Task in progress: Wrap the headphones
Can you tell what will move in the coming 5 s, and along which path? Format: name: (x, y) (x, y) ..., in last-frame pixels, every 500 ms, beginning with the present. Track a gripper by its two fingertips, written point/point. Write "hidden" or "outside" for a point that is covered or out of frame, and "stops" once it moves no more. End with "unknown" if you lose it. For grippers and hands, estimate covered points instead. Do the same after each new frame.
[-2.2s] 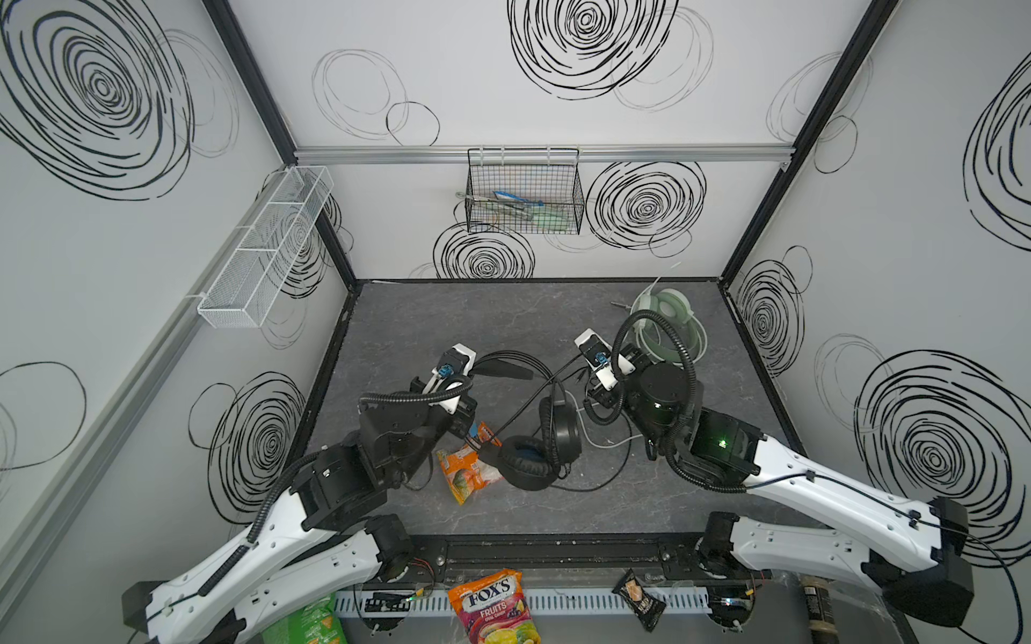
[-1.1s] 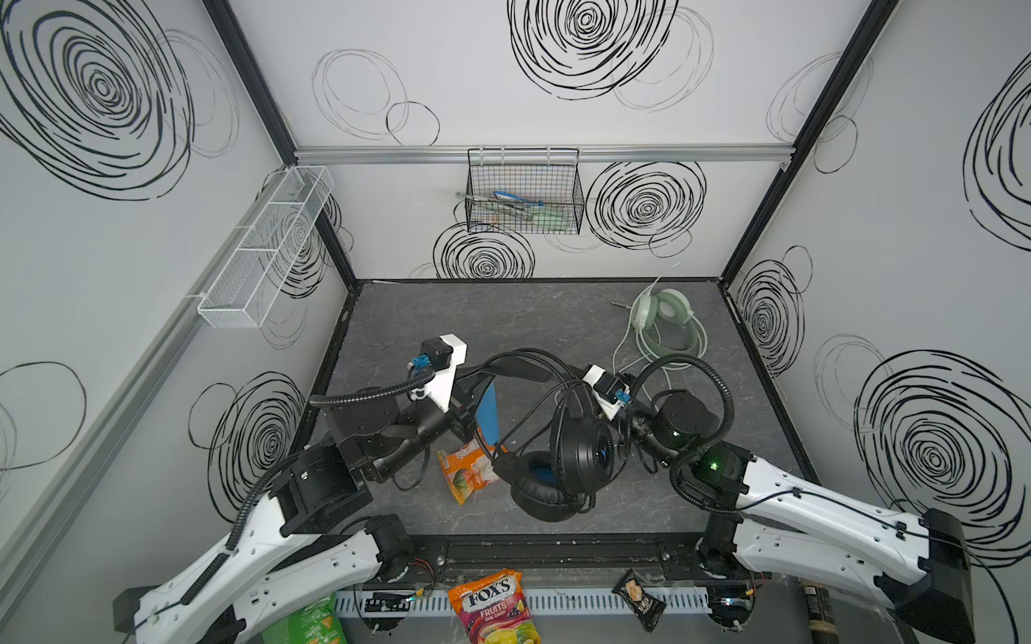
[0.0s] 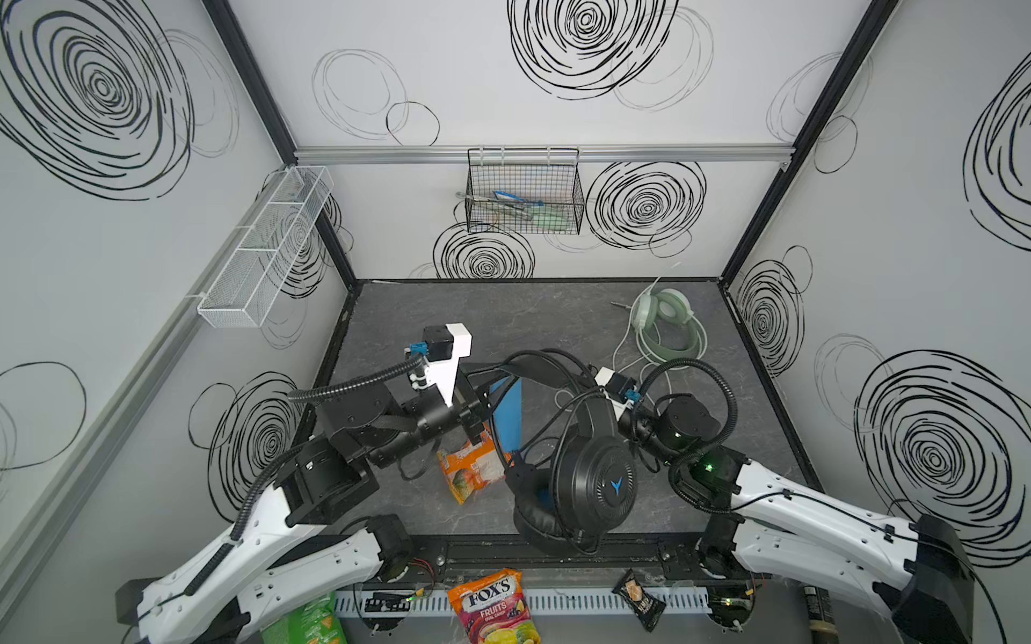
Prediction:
black wired headphones: (564, 454) (582, 419) (601, 369) (596, 337) (582, 303) (569, 292) (552, 297) (549, 314) (551, 331) (545, 354) (536, 375)
robot's left gripper: (520, 365)/(523, 368) (527, 332)/(529, 334) (532, 303)/(535, 304) (521, 281)/(524, 282) (497, 274)/(500, 275) (490, 267)/(494, 267) (485, 277)/(489, 277) (489, 290)/(492, 290) (493, 299)/(496, 300) (511, 317)/(514, 318) (509, 342)/(511, 343)
robot's right gripper: (565, 380)/(568, 375) (543, 387)/(547, 382) (533, 394)/(534, 392) (528, 401)/(529, 399) (515, 413)/(516, 411) (516, 426)/(517, 425) (526, 427)/(527, 426) (559, 404)/(560, 403) (545, 421)/(546, 419) (552, 418)/(553, 416) (564, 409)/(566, 406)

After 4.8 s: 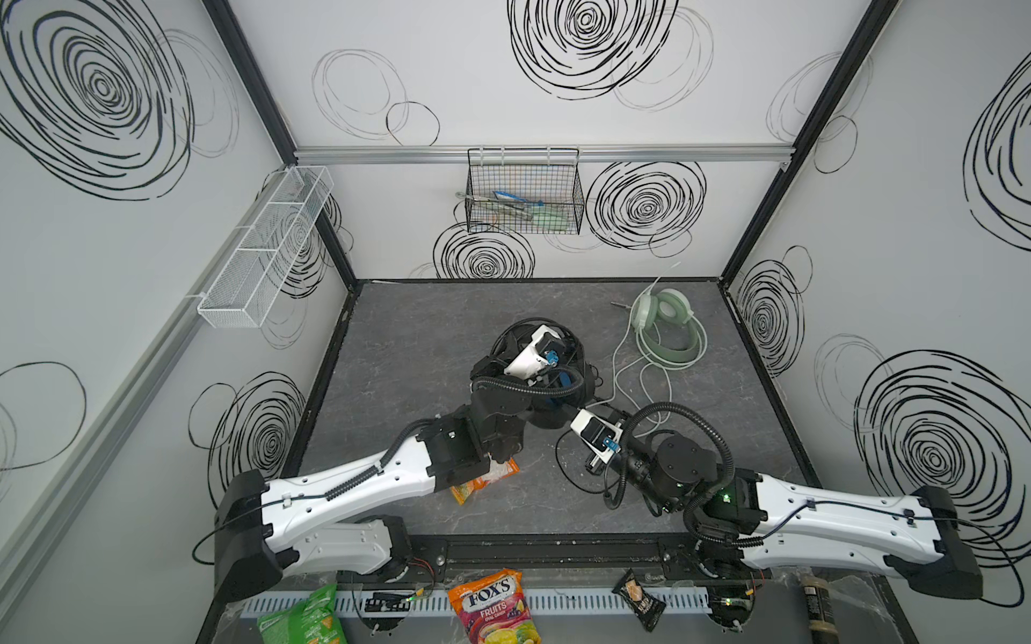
black wired headphones: (540, 372) (528, 380) (522, 394) (525, 412) (528, 429) (532, 446) (545, 458) (562, 467) (591, 472) (607, 446) (623, 409)
robot's left gripper: (509, 333)/(512, 335) (495, 340)/(498, 342) (495, 354)/(498, 356) (506, 369)/(508, 371) (495, 375)/(497, 377) (503, 384)/(505, 387) (506, 392)/(509, 395) (523, 392)/(525, 395) (546, 387)/(548, 390) (546, 360)/(549, 363) (549, 330)/(552, 332)
robot's right gripper: (563, 409)/(564, 406) (571, 401)/(572, 399) (574, 393)/(576, 391) (590, 379)/(593, 377) (601, 375)/(605, 372) (606, 374)/(611, 371) (609, 377)/(616, 372) (596, 382)/(603, 376) (585, 389)/(592, 382) (578, 390)/(585, 383) (570, 397)/(575, 392)

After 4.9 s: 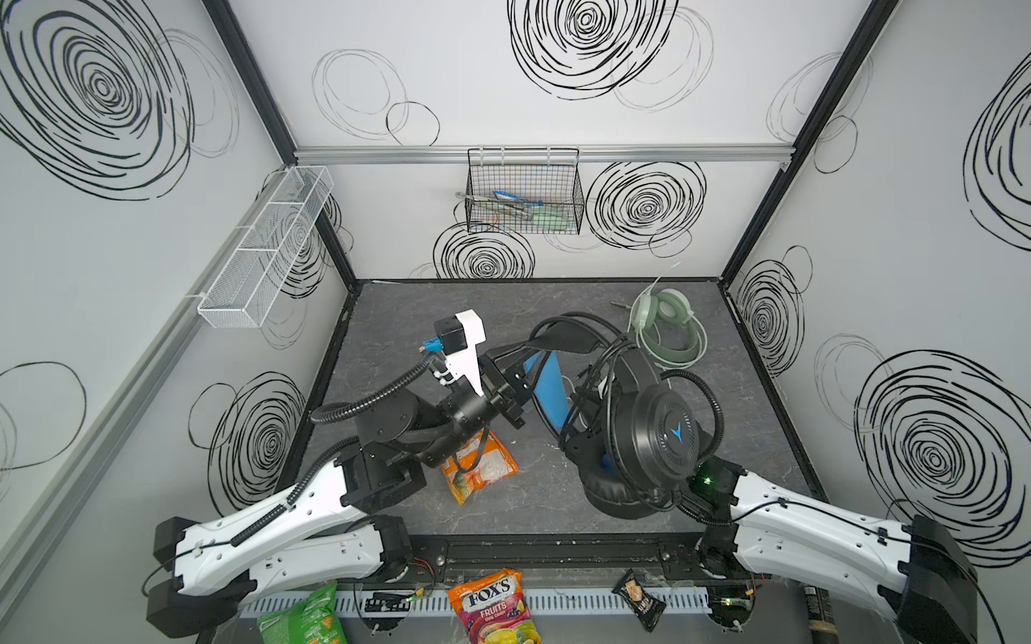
black wired headphones: (620, 419) (635, 369) (618, 307) (589, 304) (571, 334) (553, 364) (547, 396) (544, 428) (553, 444) (561, 454) (587, 440)
robot's left gripper: (549, 337)/(551, 339) (555, 308)/(558, 309) (539, 281)/(542, 281) (519, 280)/(523, 280) (524, 305)/(527, 305) (519, 329)/(522, 330) (510, 357)/(513, 359) (512, 371)/(514, 374) (512, 382)/(514, 385) (520, 380)/(522, 383) (537, 361)/(540, 364)
robot's right gripper: (571, 395)/(576, 389) (561, 403)/(566, 398) (553, 414)/(556, 411) (551, 427)/(553, 424) (570, 406)/(573, 402) (595, 386)/(600, 382) (593, 389)/(597, 385) (595, 384)/(601, 380) (607, 380)/(613, 376) (599, 383)/(605, 378) (590, 390)/(595, 385)

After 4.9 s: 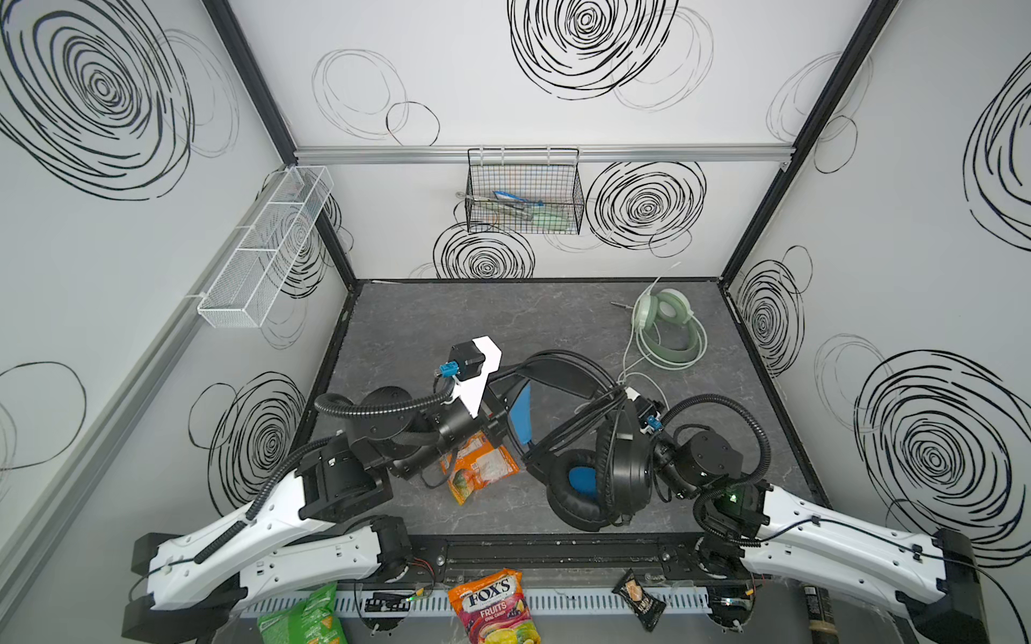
black wired headphones: (583, 444) (609, 412) (619, 377) (598, 331) (581, 316) (574, 314) (568, 321) (563, 349) (562, 369) (562, 379) (562, 390)
robot's left gripper: (534, 365)/(536, 368) (553, 334)/(555, 336) (535, 313)/(538, 314) (513, 299)/(516, 299) (501, 289)/(505, 289) (502, 295)/(505, 295) (499, 296)/(502, 295) (494, 321)/(497, 322) (501, 356)/(504, 357) (513, 370)/(516, 371) (521, 380)/(524, 381)
robot's right gripper: (592, 390)/(598, 385) (580, 394)/(585, 388) (577, 403)/(582, 398) (573, 407)/(574, 405) (556, 423)/(557, 421) (537, 429)/(538, 428) (523, 433)/(524, 431) (541, 427)/(542, 425) (558, 420)/(559, 419) (563, 406)/(564, 405) (570, 397)/(572, 396)

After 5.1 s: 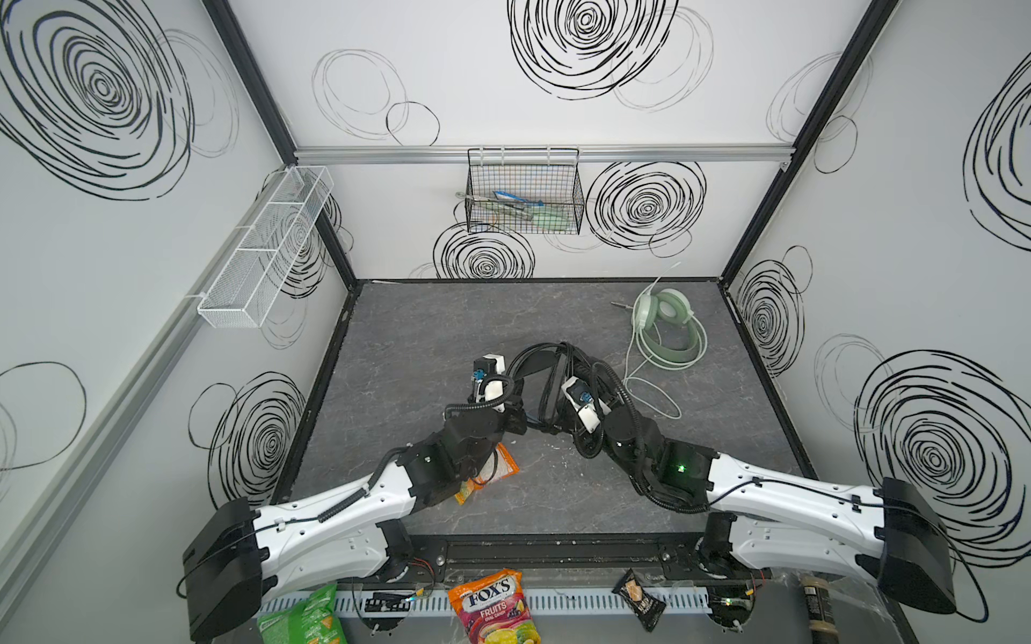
black wired headphones: (562, 391) (560, 398) (558, 406) (557, 411) (554, 414) (550, 412) (544, 421) stops
robot's left gripper: (521, 381)/(524, 381) (534, 392)/(536, 393) (524, 399)/(526, 400) (520, 401)/(523, 402) (515, 401)/(518, 401) (509, 399)/(512, 400) (504, 407)/(507, 407) stops
robot's right gripper: (570, 397)/(572, 396) (571, 396)/(577, 391) (564, 403)/(578, 390) (561, 410)/(577, 394) (561, 418)/(579, 398) (567, 417)/(581, 402) (574, 396)/(580, 391) (566, 426)/(588, 403) (552, 493)/(574, 467) (547, 507)/(571, 481) (563, 505)/(589, 485)

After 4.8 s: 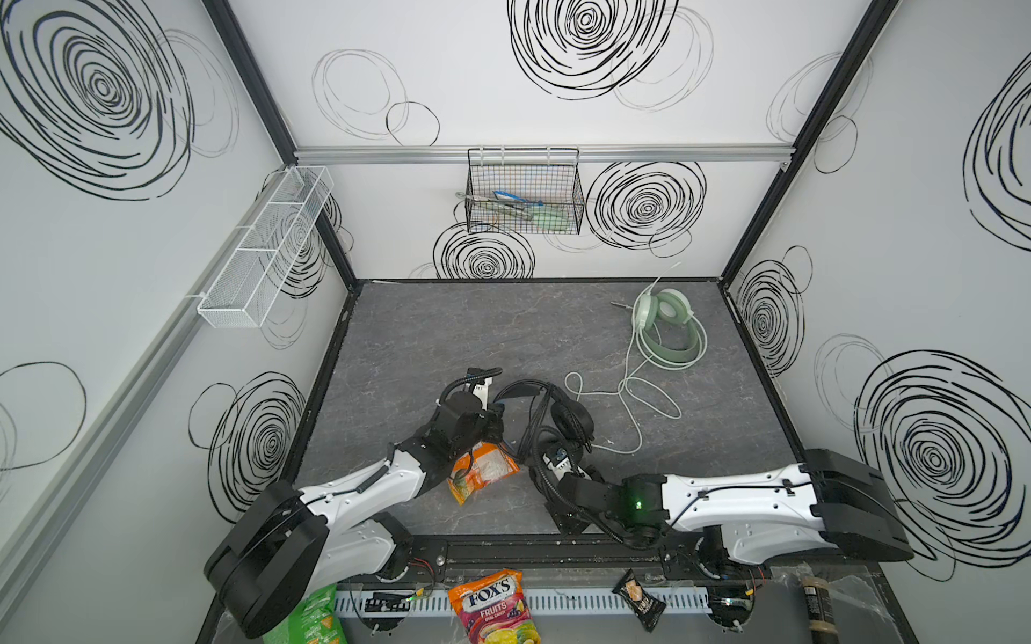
black wired headphones: (543, 423) (543, 423) (542, 423) (541, 422) (538, 416) (535, 401) (536, 409) (537, 416) stops
robot's left gripper: (501, 407)/(503, 408) (501, 407)/(503, 407) (500, 407)/(502, 407) (498, 406)/(500, 406) (495, 399)/(498, 399) (492, 388)/(494, 388) (494, 394)/(496, 394) (498, 402)/(501, 402) stops
robot's right gripper: (548, 506)/(575, 482) (564, 503)/(589, 486) (563, 497)/(571, 491) (563, 505)/(564, 504) (544, 530)/(545, 529) (512, 537)/(513, 535) (561, 455)/(563, 454) (578, 416)/(580, 415) (546, 413)/(547, 412) (540, 413)/(542, 411) (541, 410)/(553, 399)

